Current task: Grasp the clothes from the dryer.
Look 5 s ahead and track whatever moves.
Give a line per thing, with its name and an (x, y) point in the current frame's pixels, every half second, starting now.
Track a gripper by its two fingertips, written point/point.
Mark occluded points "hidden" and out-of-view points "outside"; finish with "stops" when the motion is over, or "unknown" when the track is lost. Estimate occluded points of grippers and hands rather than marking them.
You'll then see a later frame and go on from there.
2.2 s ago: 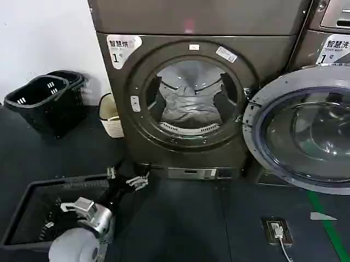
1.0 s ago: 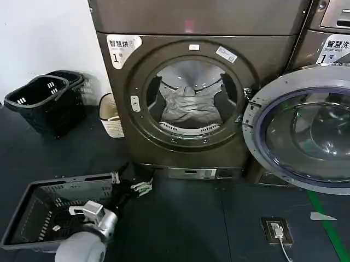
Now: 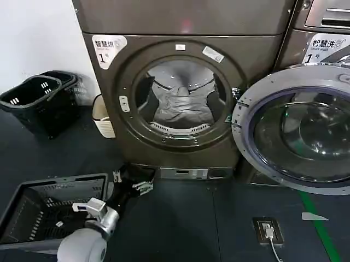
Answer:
grey garment: (183, 105) (180, 104) (176, 105) (171, 105) (166, 105) (164, 105) (164, 105) (162, 106) (162, 109) (162, 111) (161, 115)
robot's left gripper: (131, 168)/(150, 174) (131, 168)/(149, 173) (131, 167)/(150, 173) (132, 168)/(151, 174) (132, 168)/(151, 173) (131, 168)/(150, 173) (128, 166)/(147, 170) (126, 165)/(146, 169) (125, 165)/(144, 168) (125, 164)/(144, 167) (124, 162)/(144, 166)

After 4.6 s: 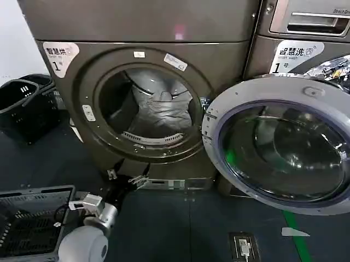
grey garment: (162, 112) (161, 115) (161, 119) (160, 124) (159, 129) (157, 135) (156, 142) (154, 150) (152, 158) (153, 163) (153, 163)
robot's left gripper: (125, 164)/(144, 168) (125, 162)/(144, 166) (125, 161)/(145, 165) (126, 161)/(145, 165) (126, 163)/(146, 167) (131, 163)/(150, 167) (133, 161)/(153, 165) (133, 159)/(152, 163) (124, 151)/(143, 158) (129, 139)/(142, 152) (145, 138)/(150, 154)

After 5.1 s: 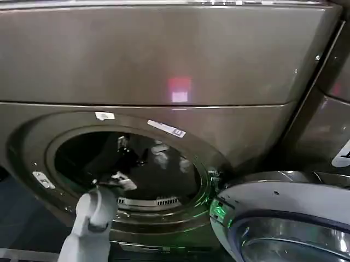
robot's left gripper: (147, 139)/(151, 156) (154, 144)/(154, 161) (161, 144)/(160, 160) (163, 146)/(162, 161) (159, 149)/(158, 163) (156, 153)/(156, 167) (153, 161)/(153, 174) (150, 165)/(150, 178) (148, 170)/(149, 176) (147, 173)/(147, 174) (148, 174)/(148, 174)

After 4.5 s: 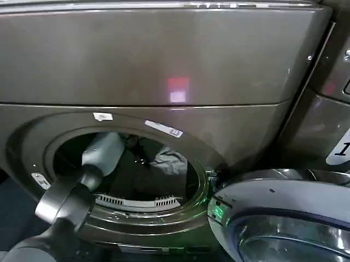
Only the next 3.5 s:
grey garment: (152, 164) (158, 163) (163, 162) (165, 160) (162, 159) (158, 157) (153, 161) (150, 164)
robot's left gripper: (147, 173)/(147, 174) (148, 174)/(148, 174) (161, 161)/(161, 161) (175, 135)/(175, 135) (172, 122)/(172, 122) (153, 126)/(153, 126) (141, 139)/(141, 139) (137, 145)/(137, 145)

